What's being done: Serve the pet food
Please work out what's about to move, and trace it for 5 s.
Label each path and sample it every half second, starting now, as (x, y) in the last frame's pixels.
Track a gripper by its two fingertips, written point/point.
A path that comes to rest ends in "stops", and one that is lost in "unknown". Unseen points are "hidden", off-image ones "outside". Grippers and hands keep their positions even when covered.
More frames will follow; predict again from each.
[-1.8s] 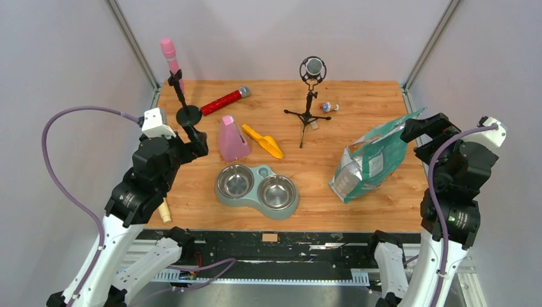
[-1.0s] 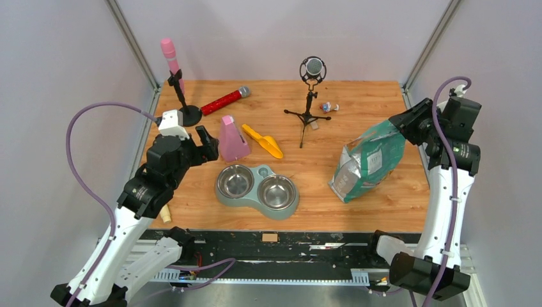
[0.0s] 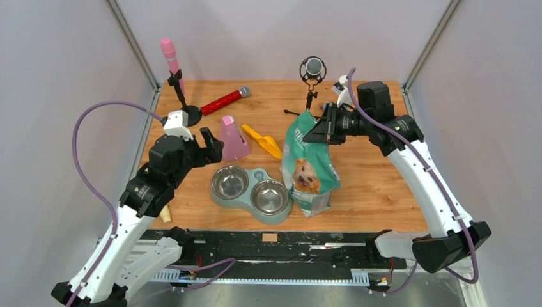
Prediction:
robot's left gripper: (199, 146)/(223, 143) (225, 141)/(245, 143) (268, 143)/(281, 150) (281, 144)/(294, 151) (286, 143)/(299, 151) (287, 143)/(301, 151) (288, 142)/(303, 150) (290, 141)/(304, 149) (290, 137)/(304, 144) (292, 133)/(306, 137) (298, 137)/(304, 139)
robot's right gripper: (304, 138)/(304, 138) (300, 122)/(311, 125) (322, 125)/(336, 126) (315, 135)/(327, 135) (314, 140)/(326, 139) (314, 140)/(325, 140) (315, 142)/(323, 142) (314, 143)/(317, 143) (311, 144)/(311, 144) (307, 145)/(307, 145) (307, 143)/(307, 143)

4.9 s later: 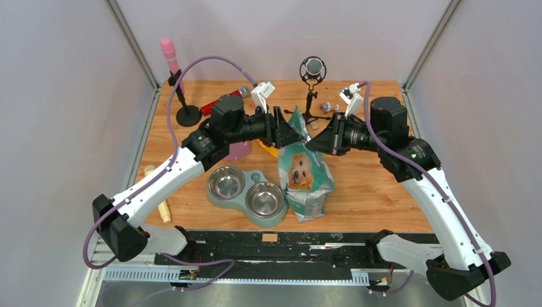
robot's left gripper: (296, 136)/(305, 139) (307, 140)/(307, 140) (304, 141)/(304, 141) (297, 142)/(306, 146) (301, 138)/(312, 142) (302, 137)/(309, 139) (308, 136)/(308, 136) (308, 136)/(308, 136) stops
robot's right gripper: (307, 144)/(307, 144) (307, 143)/(307, 143) (318, 138)/(318, 138) (316, 138)/(316, 138) (309, 142)/(310, 141) (312, 141)/(312, 141) (312, 141)/(312, 141) (316, 138)/(316, 138) (312, 136)/(315, 135) (307, 140)/(313, 138) (315, 139)/(315, 139)

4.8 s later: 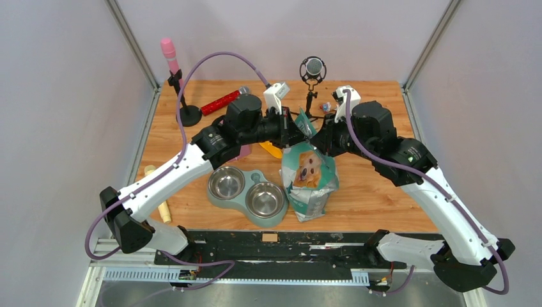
robot's left gripper: (309, 139)/(309, 139) (309, 141)/(309, 141) (309, 140)/(309, 140) (306, 137)/(308, 138) (298, 125)/(311, 127) (302, 130)/(311, 132) (313, 130)/(318, 131) (319, 132)/(319, 132) (306, 140)/(306, 140) (296, 138)/(296, 138) (288, 132)/(310, 141)
robot's right gripper: (312, 140)/(314, 139) (313, 138)/(314, 138) (310, 135)/(311, 134) (311, 130)/(312, 130) (309, 140)/(309, 140) (313, 137)/(313, 137) (315, 133)/(316, 133) (319, 133)/(320, 133) (331, 127)/(331, 127) (323, 132)/(323, 132) (310, 137)/(322, 133)

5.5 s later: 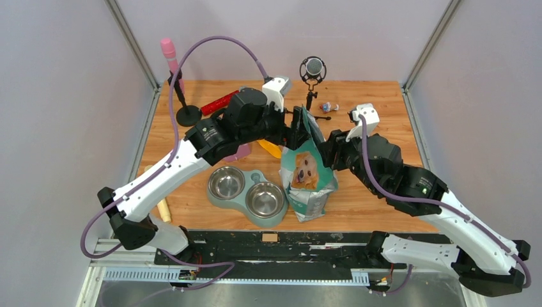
teal pet food bag: (308, 166) (308, 166) (312, 165) (317, 164) (343, 148) (354, 141) (367, 134) (368, 133) stops
robot's left gripper: (288, 128)/(311, 136) (298, 126)/(319, 132) (311, 135)/(311, 135) (300, 133)/(300, 133) (324, 119)/(324, 119) (316, 105)/(338, 115) (306, 112)/(329, 123) (285, 125)/(308, 136) (245, 133)/(271, 139) (215, 146)/(242, 149) (210, 151)/(237, 153)
robot's right gripper: (318, 145)/(331, 142) (317, 147)/(329, 144) (316, 141)/(329, 139) (342, 126)/(343, 126) (373, 109)/(374, 109) (370, 107)/(375, 108) (383, 99)/(408, 105) (363, 95)/(397, 98) (300, 113)/(321, 101) (276, 146)/(292, 141) (269, 155)/(282, 150)

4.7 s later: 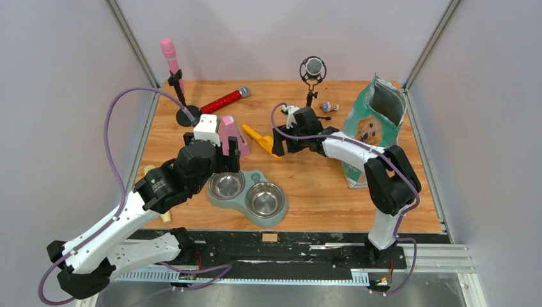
yellow plastic scoop: (264, 142) (265, 142) (268, 144) (278, 151) (288, 149) (292, 146) (287, 141) (283, 136) stops
robot's left gripper: (213, 149)/(239, 151) (209, 153)/(235, 155) (209, 157)/(235, 158) (217, 156)/(242, 157) (233, 150)/(254, 151) (241, 151)/(257, 156) (249, 146)/(260, 154) (259, 142)/(264, 151) (256, 141)/(260, 148) (255, 139)/(259, 145) (255, 139)/(260, 144)
robot's right gripper: (273, 151)/(288, 146) (270, 155)/(280, 151) (279, 153)/(284, 152) (296, 155)/(296, 155) (309, 160)/(310, 160) (313, 142)/(314, 142) (309, 137)/(310, 137) (306, 136)/(306, 136) (308, 132)/(309, 132) (306, 134)/(307, 135) (305, 137)/(305, 137)

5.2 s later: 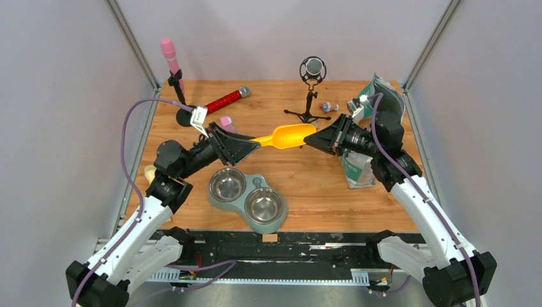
teal pet food bag: (371, 131) (371, 131) (371, 131) (371, 131) (371, 131) (371, 131) (370, 132) (369, 133) (365, 134) (342, 146) (322, 159)
yellow plastic scoop: (280, 137) (281, 138) (281, 138) (281, 138) (282, 138) (278, 134) (272, 133) (267, 135) (263, 136) (256, 134) (256, 136)
robot's left gripper: (255, 139)/(259, 143) (256, 139)/(260, 142) (259, 143)/(261, 145) (261, 143)/(262, 145) (262, 146)/(264, 148) (262, 144)/(264, 145) (255, 144)/(257, 145) (251, 145)/(254, 146) (249, 146)/(252, 147) (242, 144)/(245, 145) (238, 149)/(241, 150)
robot's right gripper: (305, 138)/(305, 139) (305, 137)/(305, 138) (306, 138)/(306, 138) (306, 137)/(306, 138) (307, 136)/(307, 137) (307, 134)/(312, 140) (359, 80)/(388, 88) (382, 101)/(413, 100) (387, 104)/(397, 103) (317, 127)/(317, 127) (290, 140)/(290, 140)

